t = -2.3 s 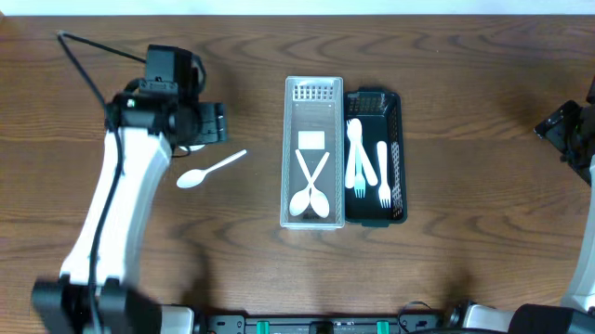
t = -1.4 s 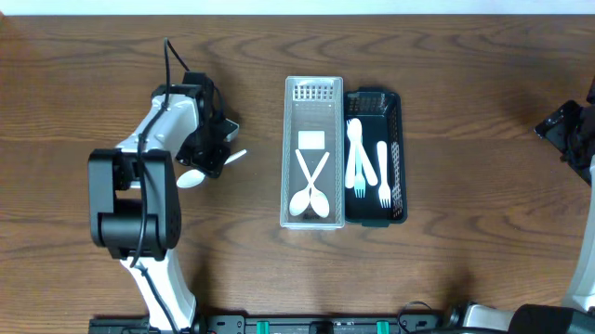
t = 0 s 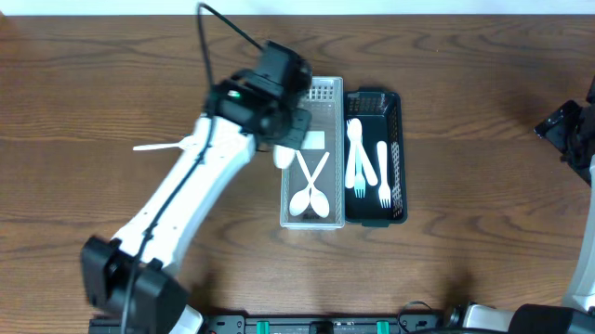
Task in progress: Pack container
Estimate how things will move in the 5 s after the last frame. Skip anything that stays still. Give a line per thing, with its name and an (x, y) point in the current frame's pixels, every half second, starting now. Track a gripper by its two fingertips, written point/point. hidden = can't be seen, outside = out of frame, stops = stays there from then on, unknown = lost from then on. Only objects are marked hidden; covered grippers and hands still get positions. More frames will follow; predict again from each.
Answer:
white plastic spoon: (284, 134) (307, 154) (320, 167) stops
white plastic spoon: (171, 144) (171, 144) (171, 144) (171, 144) (171, 144) (171, 144) (182, 141) (209, 134) (236, 128) (274, 141) (297, 152)
robot's left gripper: (297, 130)/(298, 130) (285, 149)/(315, 154) (170, 116)/(206, 107) (147, 144)/(167, 118) (165, 157)/(168, 131) (171, 161)/(172, 139) (174, 148)/(175, 142) (205, 132)/(205, 131) (233, 114)/(233, 114) (288, 138)/(289, 138) (302, 146)/(311, 146)

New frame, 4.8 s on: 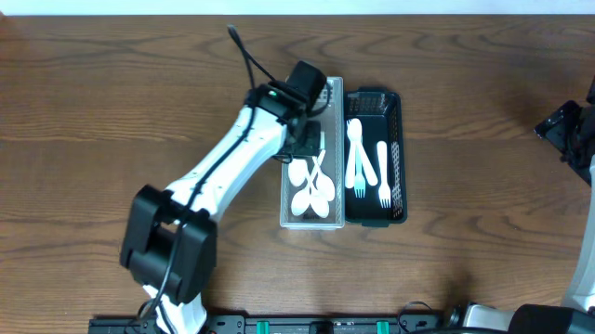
robot's left gripper: (302, 150)/(303, 150) (290, 146)/(309, 147) (156, 116)/(211, 111) (115, 126)/(175, 113) stops
robot's right gripper: (559, 132)/outside (559, 133)/outside (559, 133)/outside (559, 133)/outside (559, 133)/outside (558, 123)/outside (557, 139)/outside (502, 196)/(537, 231) (481, 202)/(516, 231) (473, 204)/(506, 232) (471, 204)/(505, 231)

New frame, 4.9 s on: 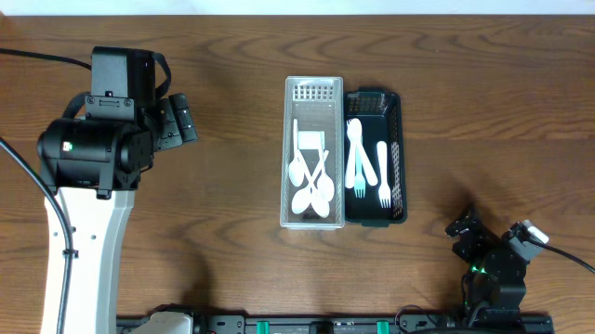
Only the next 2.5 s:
robot's left gripper: (115, 127)/(175, 114) (115, 127)/(175, 114) (86, 160)/(148, 138) (119, 209)/(167, 187) (140, 221)/(180, 199) (140, 219)/(180, 197)

